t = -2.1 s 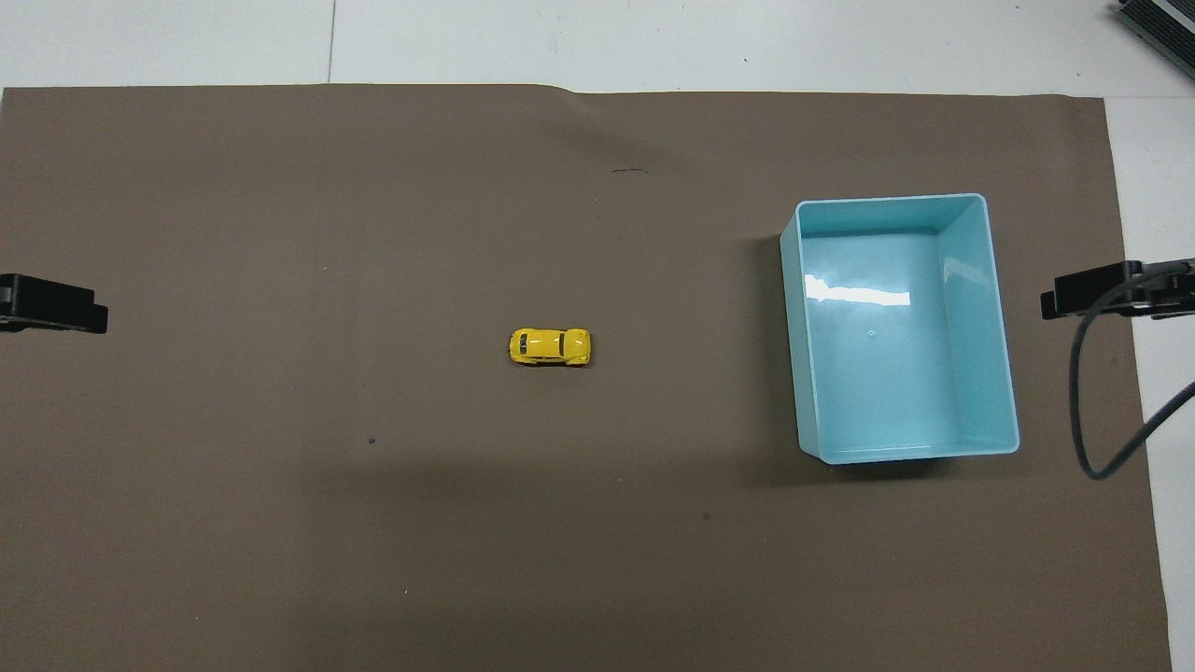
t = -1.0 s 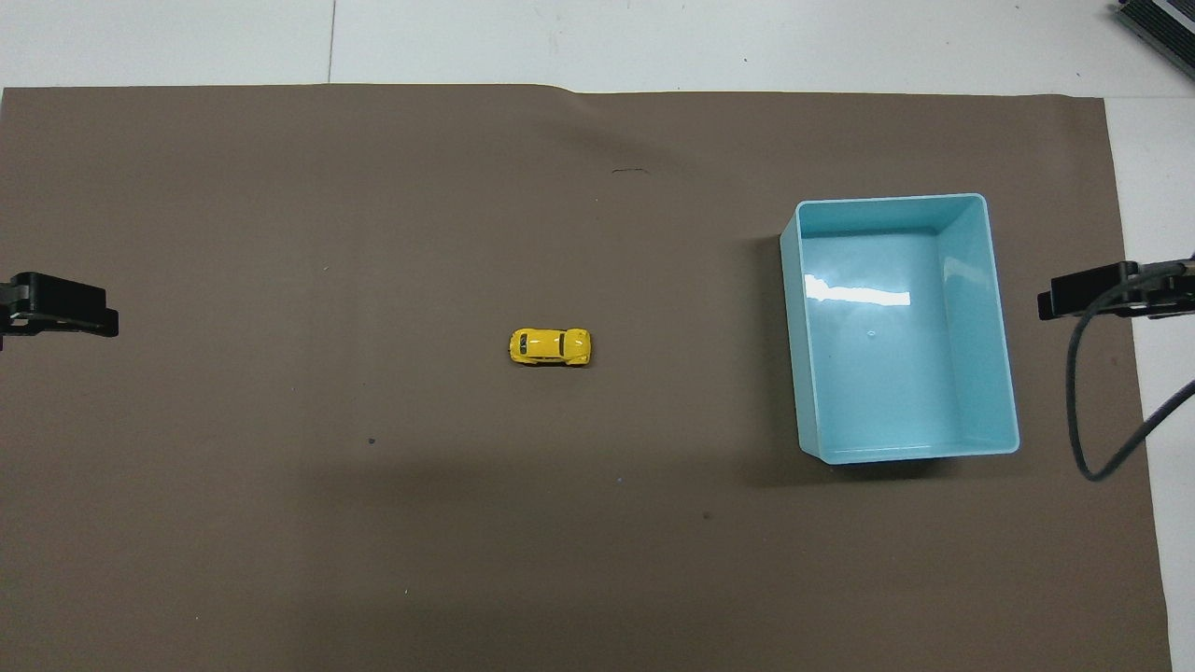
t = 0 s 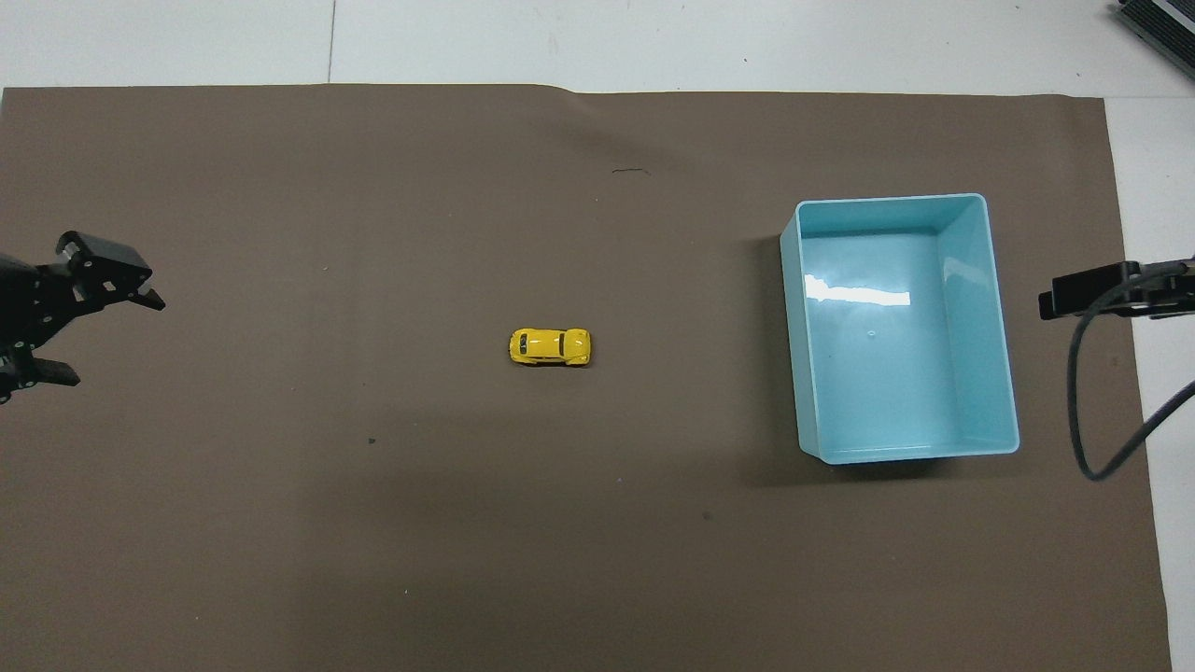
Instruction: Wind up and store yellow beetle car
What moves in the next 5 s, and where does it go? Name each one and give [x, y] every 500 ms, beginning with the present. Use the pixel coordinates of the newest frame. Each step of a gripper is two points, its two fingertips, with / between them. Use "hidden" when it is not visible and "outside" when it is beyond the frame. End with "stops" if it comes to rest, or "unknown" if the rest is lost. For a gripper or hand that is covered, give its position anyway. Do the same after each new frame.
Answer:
yellow beetle toy car: [551, 347] [551, 347] [551, 347] [551, 347] [551, 347] [551, 347] [551, 347] [551, 347] [548, 347] [544, 346] [504, 342]
robot's left gripper: [146, 298]/[63, 367] [190, 280]/[141, 369] [241, 261]/[230, 352] [367, 264]/[360, 345] [466, 270]/[469, 340] [527, 300]/[527, 366] [546, 308]/[547, 373] [543, 311]/[545, 375] [542, 327]/[543, 358] [538, 328]/[539, 357] [498, 325]/[499, 354]

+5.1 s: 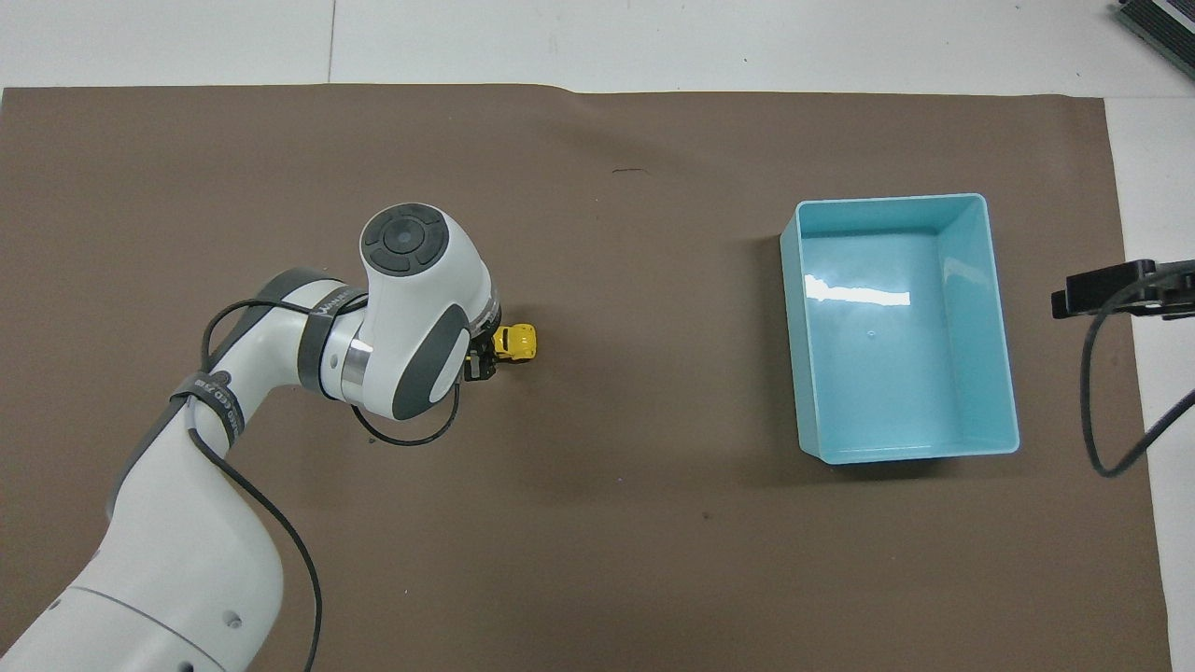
yellow beetle toy car: [497, 342] [474, 340] [556, 341] [669, 342] [742, 342] [752, 342] stops
robot's left gripper: [487, 323]/[488, 353] [463, 321]/[464, 351] [424, 269]/[423, 335] [415, 258]/[415, 326] [399, 231]/[398, 302] [322, 187]/[308, 269] [302, 198]/[252, 269] [293, 241]/[212, 278] [233, 268]/[142, 284] [144, 278]/[45, 288] [85, 307]/outside
robot's right gripper: [1165, 306]/[1062, 305] [1165, 306]/[1062, 305] [1165, 306]/[1063, 305] [1164, 306]/[1062, 305] [1164, 306]/[1061, 305] [1159, 305]/[1056, 305] [1145, 298]/[1044, 312] [1068, 281]/[984, 336] [1029, 271]/[970, 355] [1002, 267]/[967, 366] [926, 276]/[912, 378]

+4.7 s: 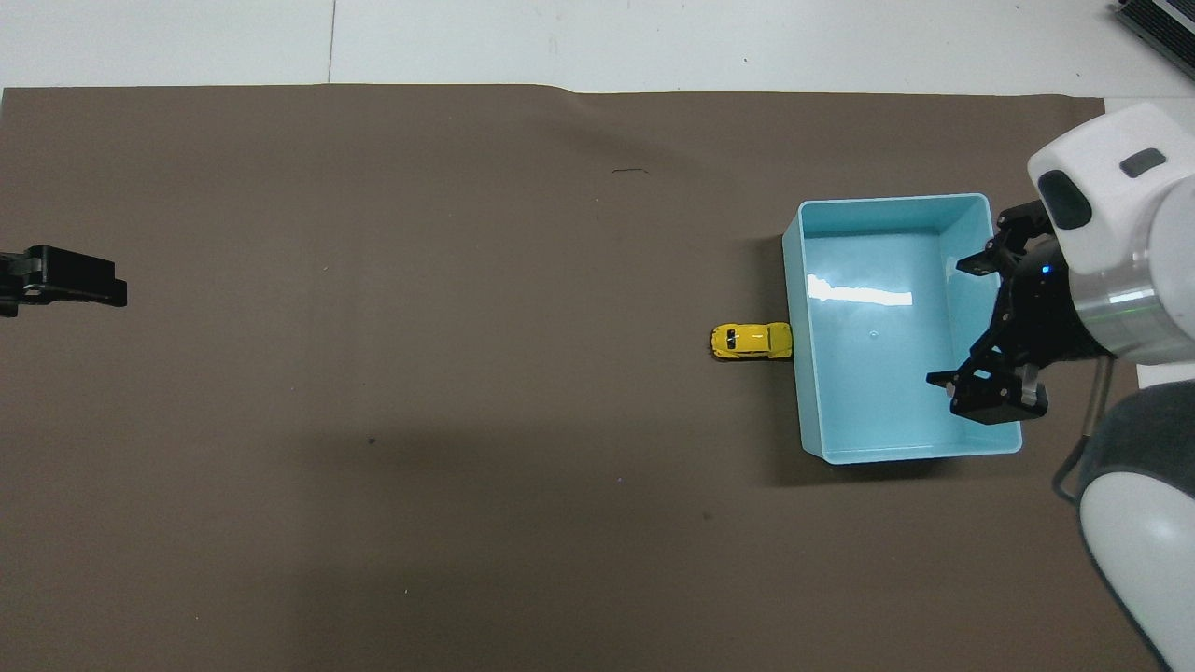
robot's left gripper: [112, 289]/[7, 299] [77, 310]/outside [96, 328]/outside [100, 329]/outside [101, 329]/outside [87, 329]/outside stops
robot's right gripper: [967, 272]/[941, 375] [897, 279]/[892, 379] [849, 268]/[854, 363] [824, 262]/[831, 352] [802, 271]/[812, 355] [796, 278]/[806, 359] [787, 289]/[795, 366] [778, 296]/[787, 369] [773, 300]/[783, 370] [757, 298]/[765, 364] [750, 305]/[758, 369]

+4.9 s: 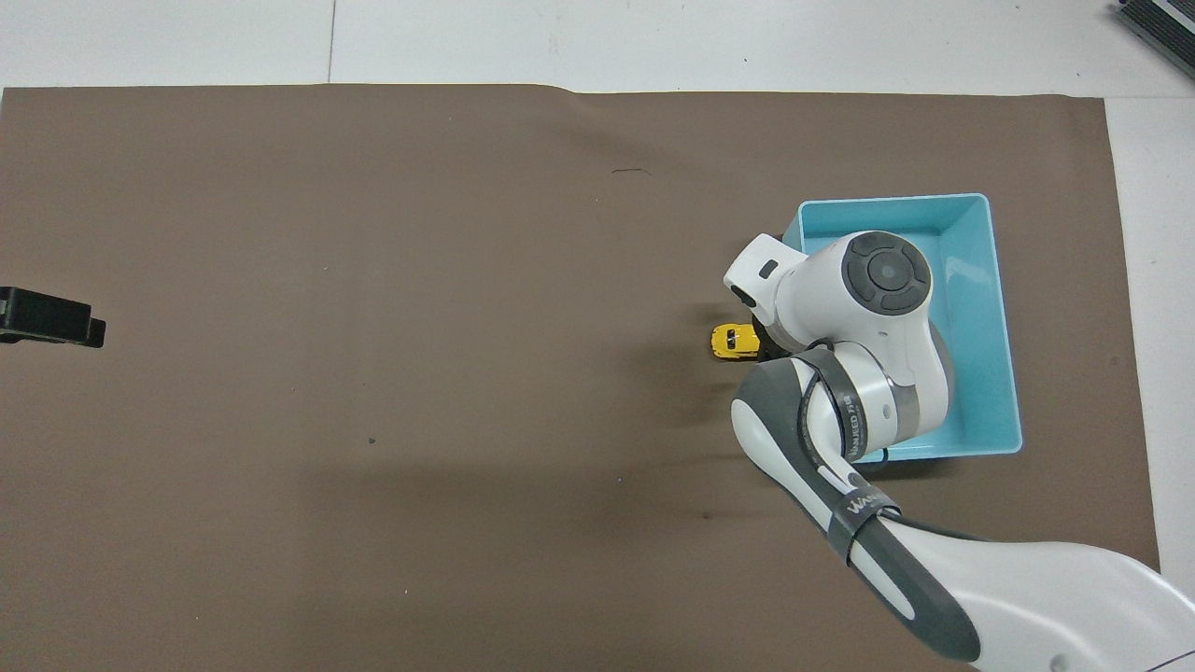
yellow beetle toy car: [752, 342] [752, 342] [751, 344] [749, 346] [741, 347] [736, 338] [743, 329] [764, 323] [799, 320] [835, 320] [861, 324]
robot's right gripper: [750, 301]/[758, 366] [749, 311]/[756, 375] [746, 321]/[753, 376] [743, 329]/[747, 361] [731, 330]/[736, 362] [726, 323]/[730, 356] [732, 311]/[737, 346] [750, 307]/[754, 344] [794, 298]/[799, 336] [824, 304]/[831, 340] [852, 307]/[860, 343]

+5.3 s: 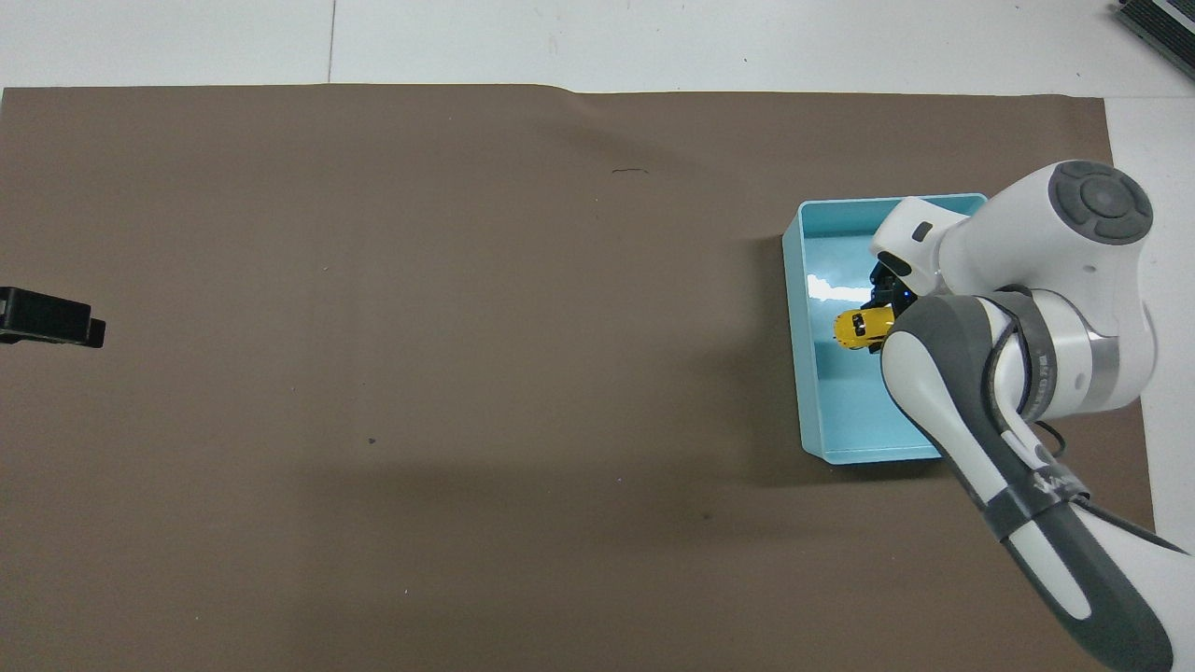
yellow beetle toy car: [881, 325] [896, 319] [902, 331] [902, 338] [895, 342] [886, 345] stops
robot's right gripper: [869, 309]/[877, 345] [885, 304]/[891, 339] [888, 316]/[894, 351] [897, 319]/[902, 353] [887, 323]/[892, 356] [878, 329]/[883, 361] [876, 329]/[881, 362] [876, 328]/[881, 363] [876, 319]/[885, 381] [883, 308]/[893, 372] [904, 289]/[915, 357]

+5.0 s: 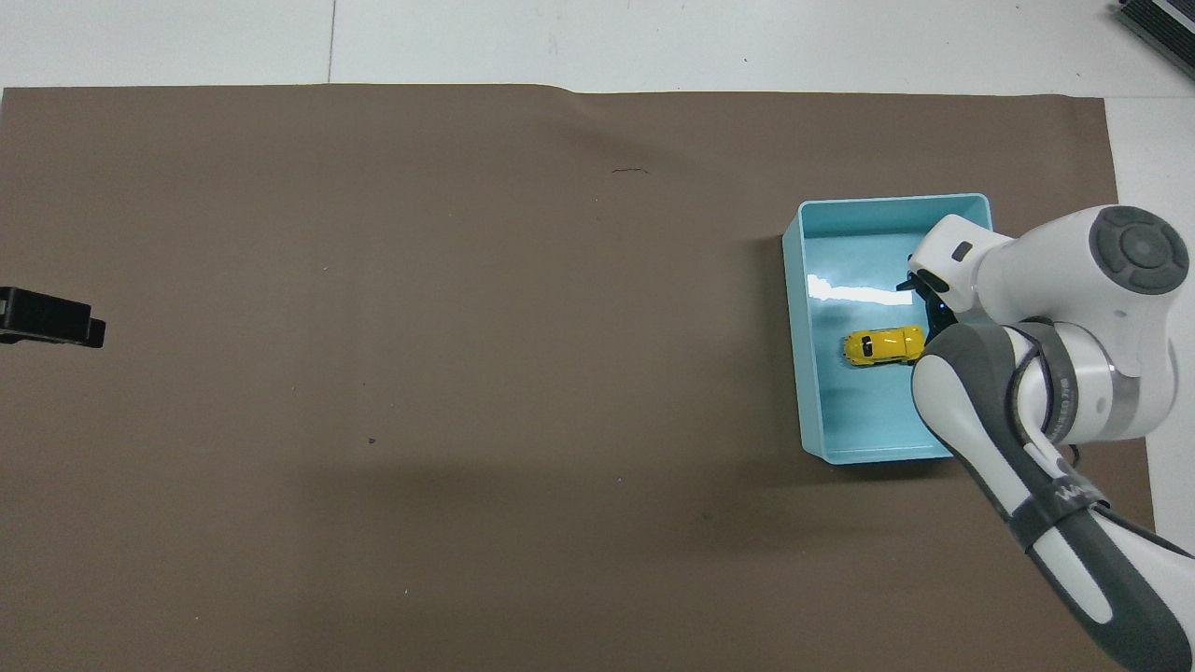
robot's right gripper: [905, 288]/[916, 357] [915, 270]/[925, 342] [922, 255]/[929, 330] [970, 233]/[970, 317] [989, 239]/[974, 324] [1027, 254]/[989, 336] [1050, 269]/[990, 339] [1092, 298]/[1002, 334] [1107, 307]/[1005, 313] [1129, 306]/[1027, 308] [1129, 306]/[1026, 308]

